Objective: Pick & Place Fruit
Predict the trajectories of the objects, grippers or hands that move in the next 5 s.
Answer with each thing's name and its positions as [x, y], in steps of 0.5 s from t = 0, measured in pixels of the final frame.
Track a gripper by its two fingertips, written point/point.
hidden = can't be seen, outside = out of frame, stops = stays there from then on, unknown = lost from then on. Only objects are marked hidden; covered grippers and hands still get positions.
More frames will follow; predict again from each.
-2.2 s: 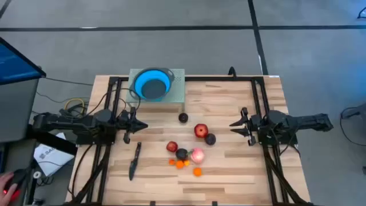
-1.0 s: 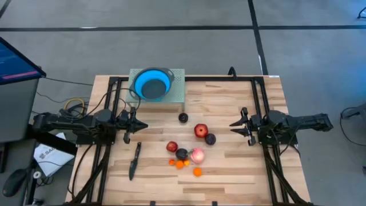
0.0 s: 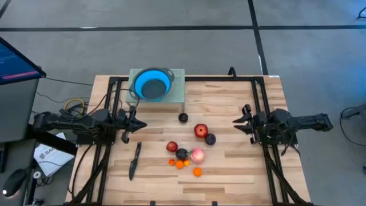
small dark red apple: [172, 146] [172, 146] [172, 146] [172, 146] [172, 146] [172, 146] [171, 147] [170, 147] [174, 143] [178, 137] [179, 129]
robot's left gripper: [147, 125]/[147, 125] [157, 124]/[157, 124] [172, 133]/[172, 138] [172, 136]/[170, 149] [173, 146]/[171, 158] [176, 142]/[174, 154] [174, 142]/[171, 154] [173, 142]/[171, 153] [173, 144]/[171, 153] [184, 133]/[181, 144] [186, 124]/[182, 135]
robot's right gripper: [234, 125]/[233, 122] [234, 116]/[234, 113] [227, 117]/[227, 114] [226, 118]/[226, 115] [226, 118]/[226, 115] [226, 118]/[226, 115] [226, 118]/[226, 115] [226, 118]/[226, 115] [226, 118]/[226, 115] [218, 122]/[218, 119] [193, 135]/[195, 123]

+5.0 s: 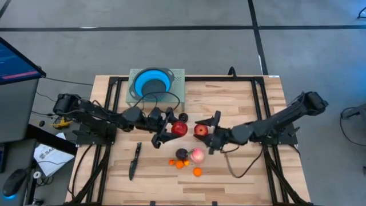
small dark red apple: [179, 129] [176, 120] [156, 93] [153, 79] [154, 76] [152, 83] [148, 89] [150, 90] stops
robot's left gripper: [186, 124]/[182, 135] [181, 115]/[179, 125] [157, 87]/[162, 95] [152, 74]/[158, 82] [151, 72]/[158, 79] [153, 74]/[160, 83] [148, 68]/[156, 78] [165, 112]/[165, 124] [174, 147]/[172, 157] [171, 159]/[169, 170] [170, 158]/[168, 169]
robot's right gripper: [193, 135]/[195, 123] [194, 123]/[199, 113] [193, 130]/[199, 119] [192, 133]/[198, 121] [191, 135]/[197, 123] [192, 136]/[197, 124] [192, 136]/[197, 124] [209, 135]/[215, 124] [209, 143]/[215, 132] [207, 143]/[213, 133] [207, 153]/[211, 142]

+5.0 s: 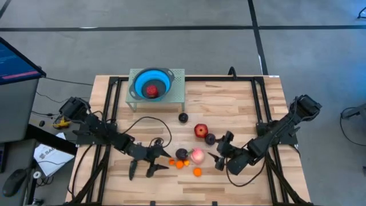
small orange-red fruit: [172, 162] [172, 162] [172, 162] [172, 163] [171, 163] [171, 163] [167, 149] [161, 130] [144, 81] [150, 84] [156, 86]
robot's left gripper: [170, 158]/[168, 169] [172, 156]/[169, 166] [172, 160]/[170, 169] [174, 162]/[172, 169] [174, 161]/[173, 167] [173, 164]/[173, 165] [173, 159]/[173, 160] [161, 126]/[161, 128] [143, 77]/[144, 78] [150, 71]/[151, 72] [149, 71]/[154, 74]
robot's right gripper: [207, 153]/[211, 142] [195, 154]/[197, 142] [195, 156]/[197, 144] [195, 157]/[196, 145] [195, 156]/[196, 144] [195, 156]/[196, 144] [195, 156]/[196, 143] [194, 152]/[196, 140] [192, 147]/[195, 135] stops

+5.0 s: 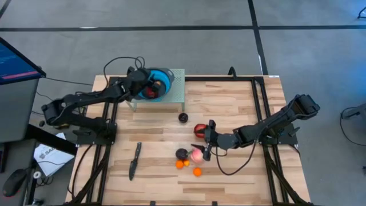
large red apple: [201, 130] [201, 130] [200, 130] [200, 130] [219, 138] [213, 138] [219, 138] [218, 138] [204, 129] [189, 119] [169, 93]
round dark purple fruit: hidden hidden [210, 139] [210, 140] [229, 153] stops
robot's left gripper: [149, 71]/[154, 74] [154, 80]/[158, 87] [162, 121]/[162, 126] [161, 123]/[162, 128] [161, 123]/[162, 128] [161, 123]/[162, 128] [161, 123]/[162, 128] [161, 123]/[162, 128] [161, 124]/[162, 129] [157, 128]/[157, 132] [150, 117]/[151, 121]
robot's right gripper: [191, 144]/[194, 133] [204, 149]/[201, 138] [200, 136]/[200, 125] [199, 136]/[198, 125] [199, 140]/[198, 128] [212, 137]/[207, 123] [218, 144]/[212, 131] [221, 144]/[213, 131] [221, 140]/[214, 128] [195, 132]/[192, 118] [155, 85]/[157, 71]

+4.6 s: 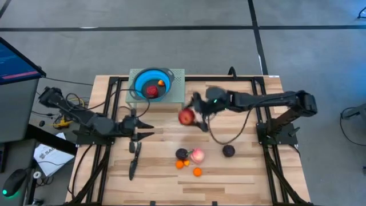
small dark red apple: [152, 91] [152, 91] [151, 91] [151, 92] [157, 96] [160, 97] stops
large red apple: [186, 117] [164, 86] [155, 77] [154, 80] [153, 85] stops
robot's left gripper: [154, 127]/[154, 132] [150, 116]/[151, 121] [150, 117]/[151, 121] [150, 117]/[151, 122] [150, 117]/[151, 122] [150, 117]/[151, 122] [149, 122]/[150, 127] [149, 123]/[149, 128] [155, 129]/[155, 134] [173, 135]/[173, 141] [178, 135]/[178, 146]
robot's right gripper: [184, 123]/[181, 109] [152, 80]/[155, 68] [150, 82]/[154, 71] [150, 85]/[154, 74] [151, 86]/[155, 75] [150, 75]/[154, 62] [177, 86]/[179, 73] [204, 110]/[206, 100] [221, 135]/[221, 126] [218, 139]/[219, 131] [211, 141]/[212, 133]

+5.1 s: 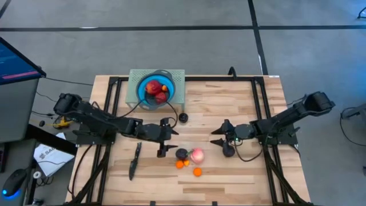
oval dark purple fruit: [182, 154] [182, 154] [182, 154] [182, 154] [182, 154] [182, 154] [182, 152] [177, 136] [169, 103] [165, 84] [166, 86]
robot's left gripper: [178, 135]/[178, 146] [183, 140]/[181, 152] [187, 145]/[185, 157] [187, 150]/[185, 163] [182, 147]/[183, 159] [182, 150]/[184, 160] [183, 149]/[183, 158] [177, 130]/[178, 141] [160, 78]/[167, 87] [163, 80]/[169, 89] [160, 76]/[168, 88]
robot's right gripper: [210, 142]/[211, 134] [208, 143]/[209, 136] [210, 150]/[210, 143] [211, 154]/[211, 146] [209, 148]/[209, 141] [209, 148]/[209, 141] [209, 148]/[209, 141] [208, 148]/[209, 141] [207, 144]/[208, 137] stops

